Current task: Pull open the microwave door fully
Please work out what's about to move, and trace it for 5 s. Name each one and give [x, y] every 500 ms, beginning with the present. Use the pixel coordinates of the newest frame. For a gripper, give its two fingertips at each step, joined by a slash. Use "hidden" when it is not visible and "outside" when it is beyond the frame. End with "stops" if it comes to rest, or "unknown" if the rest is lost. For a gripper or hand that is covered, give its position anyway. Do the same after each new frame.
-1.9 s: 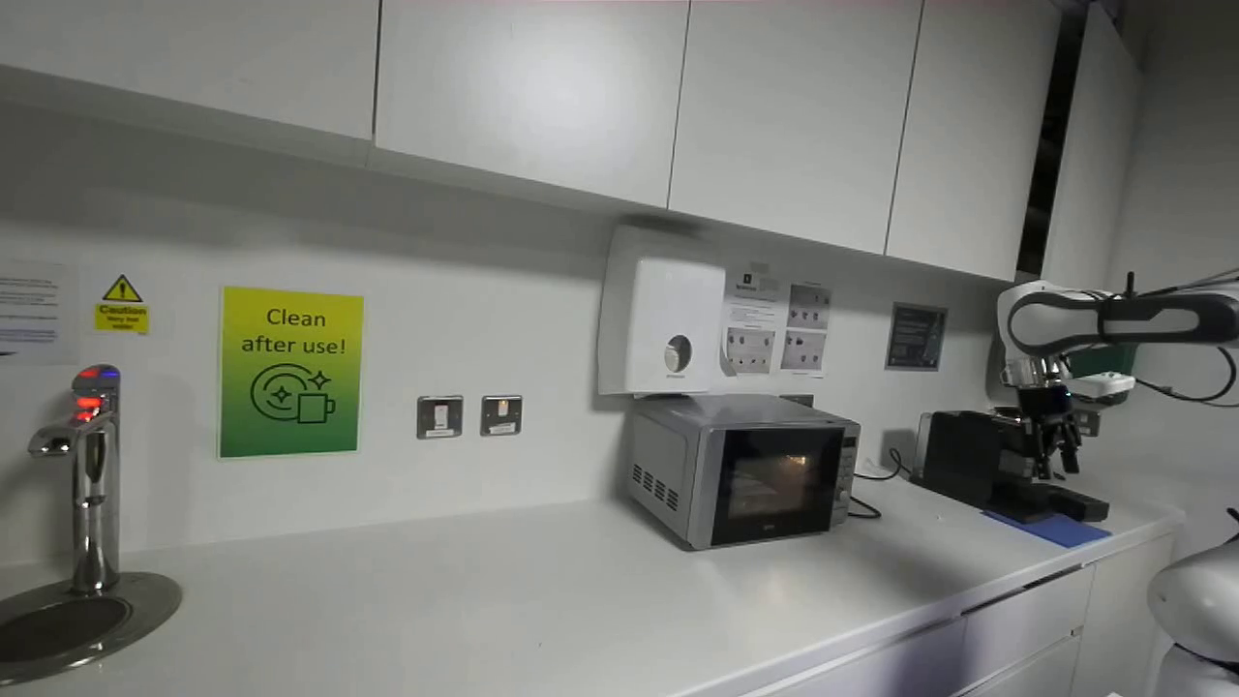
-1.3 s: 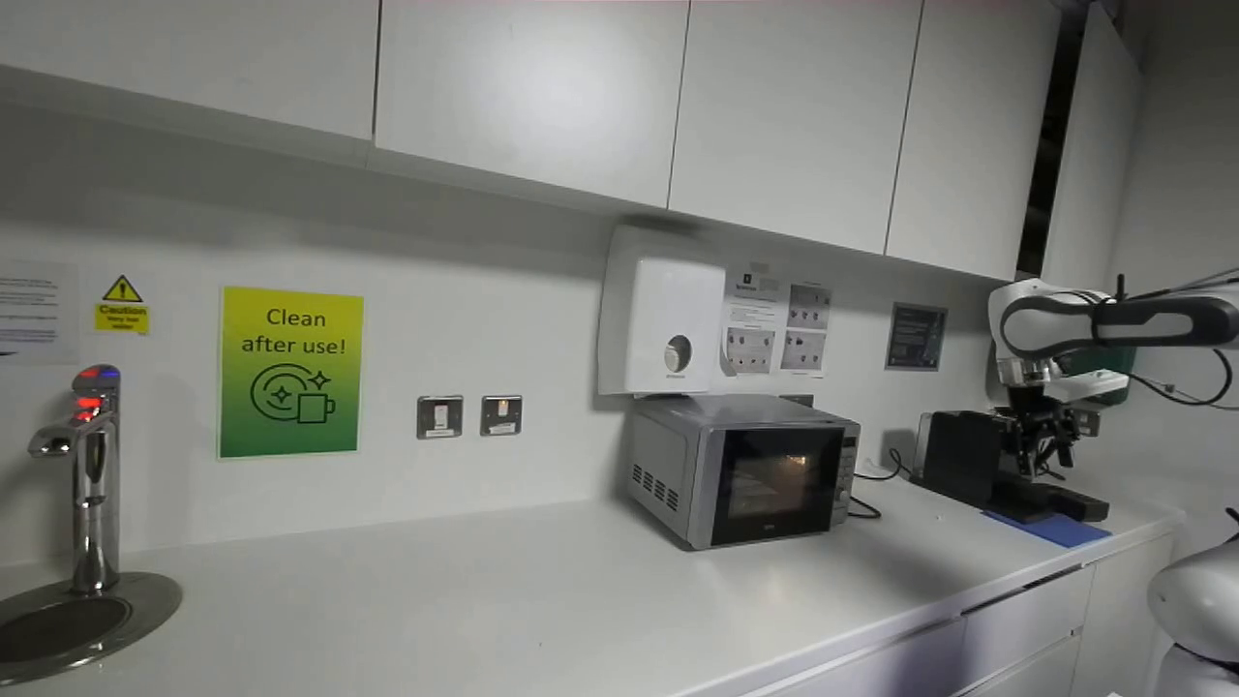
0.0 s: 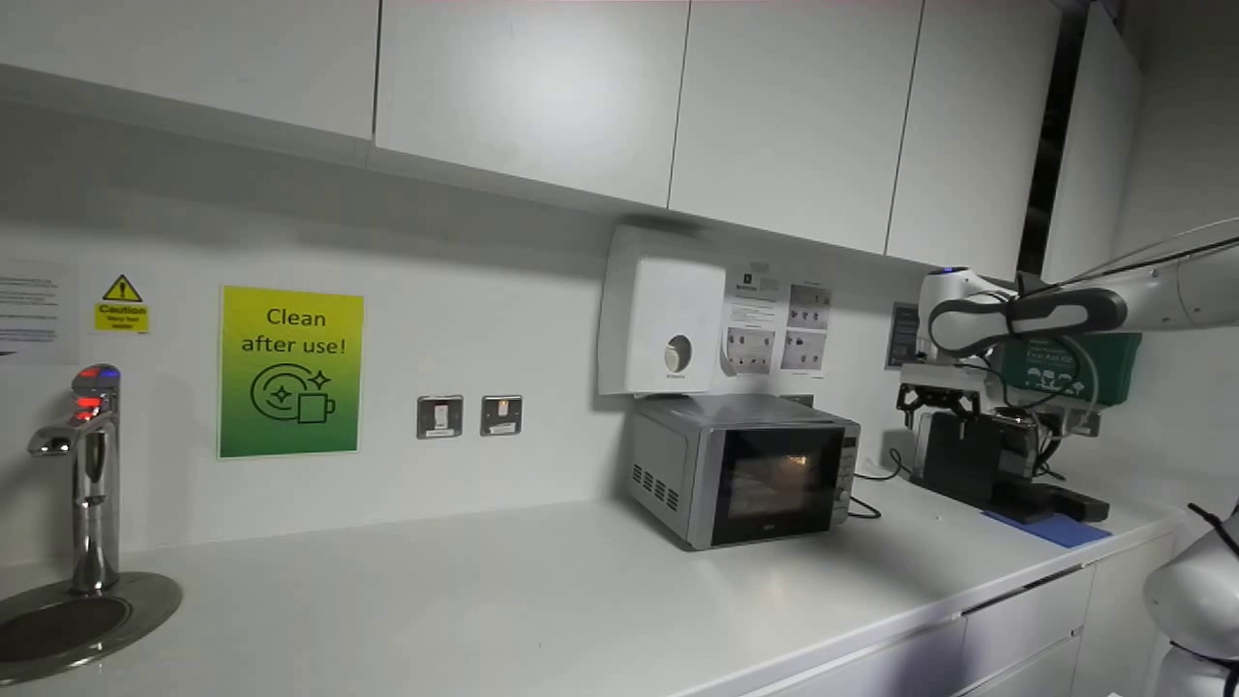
gripper: [958, 435]/[911, 427] [916, 415]/[875, 400] [882, 409]/[845, 390] [875, 408]/[838, 388] [883, 412]/[847, 392] [876, 415]/[843, 392] [862, 421]/[831, 397] [857, 430]/[825, 407] stops

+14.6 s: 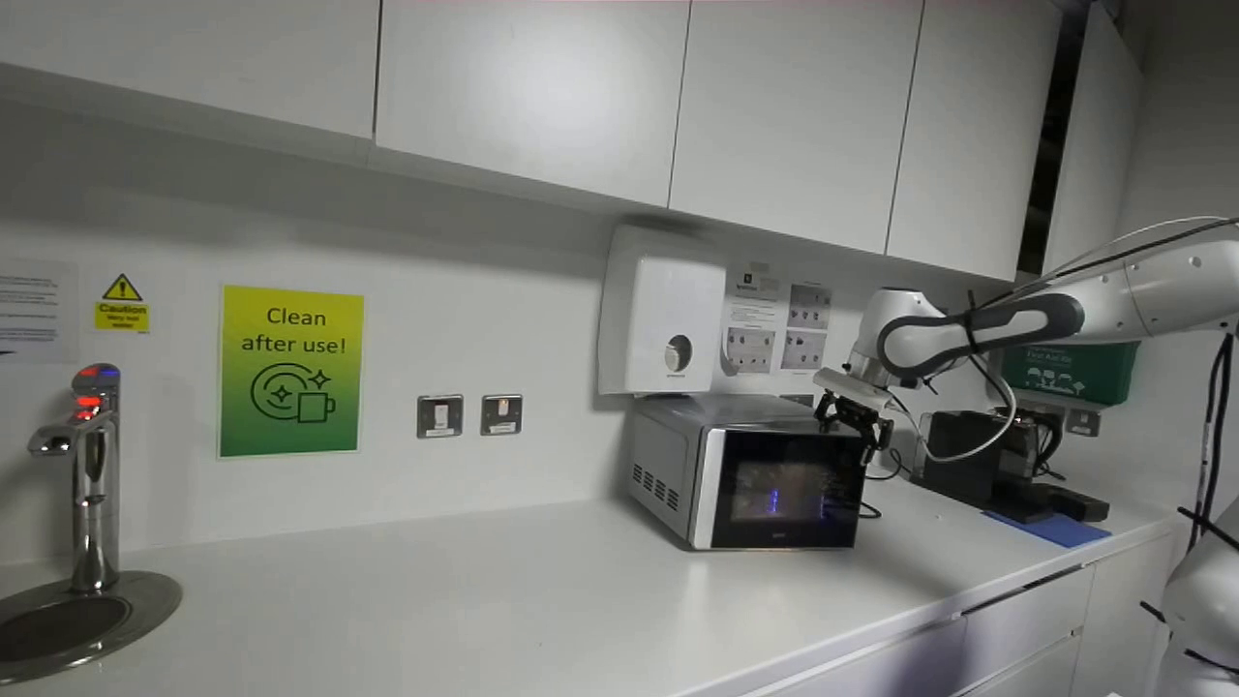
gripper: [861, 463]/[823, 442] [862, 465]/[822, 445] [872, 464]/[832, 443] [885, 469]/[844, 450] [892, 468]/[852, 448] [888, 465]/[853, 442] [878, 467]/[846, 444] [872, 466]/[842, 445] [862, 462]/[835, 440] stops

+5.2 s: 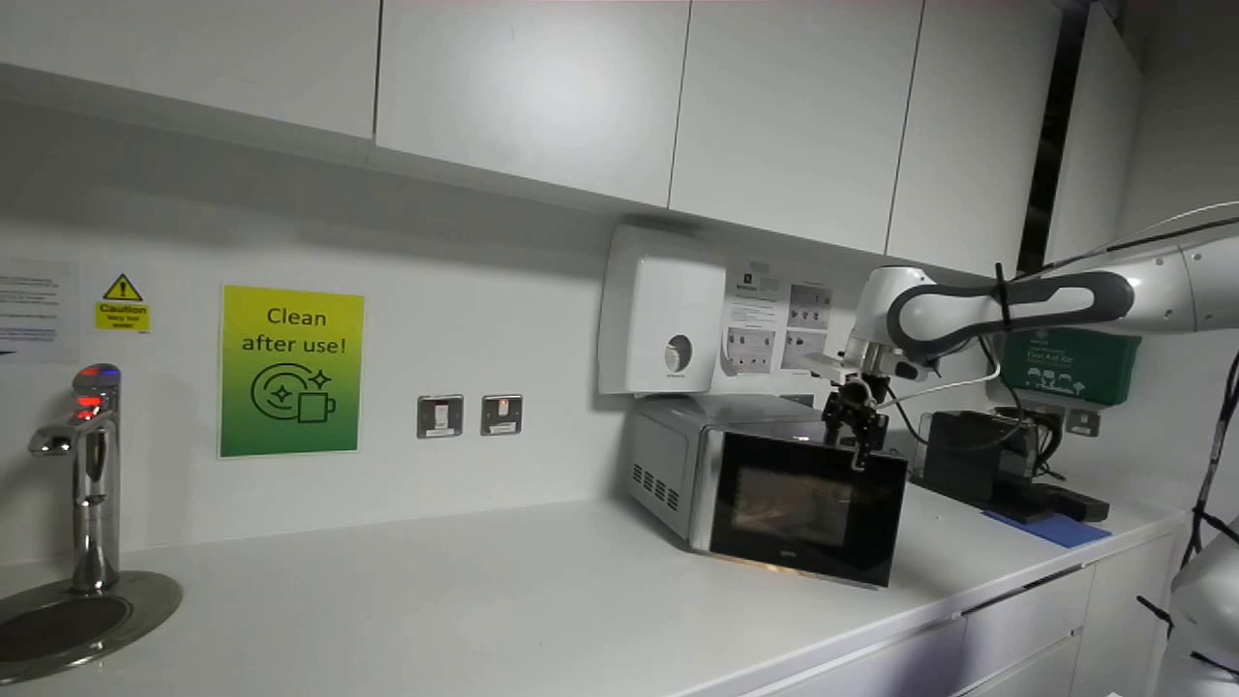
gripper: [856, 468]/[828, 448] [853, 472]/[824, 451] [852, 476]/[821, 454] [852, 477]/[821, 456] [852, 477]/[821, 456] [852, 477]/[821, 456] [852, 478]/[821, 456] [850, 484]/[822, 461] [846, 486]/[821, 462] stops

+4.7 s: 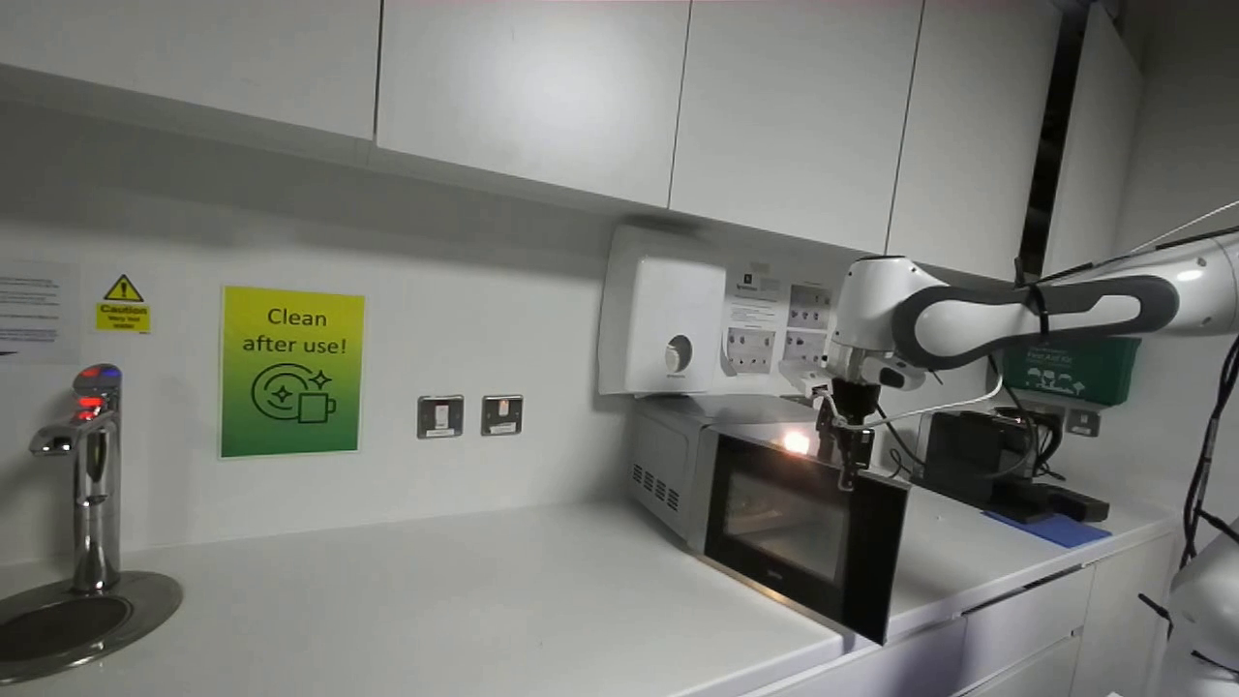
microwave door: [800, 529] [798, 532] [793, 536] [785, 539] stops
gripper: [843, 487]/[822, 461] [841, 494]/[822, 468] [832, 495]/[817, 470] [822, 492]/[810, 469] [818, 491]/[805, 469] [815, 493]/[802, 471] [811, 493]/[798, 471] [811, 493]/[798, 471] [807, 487]/[795, 464] [790, 443]/[781, 421] [786, 423]/[781, 399]

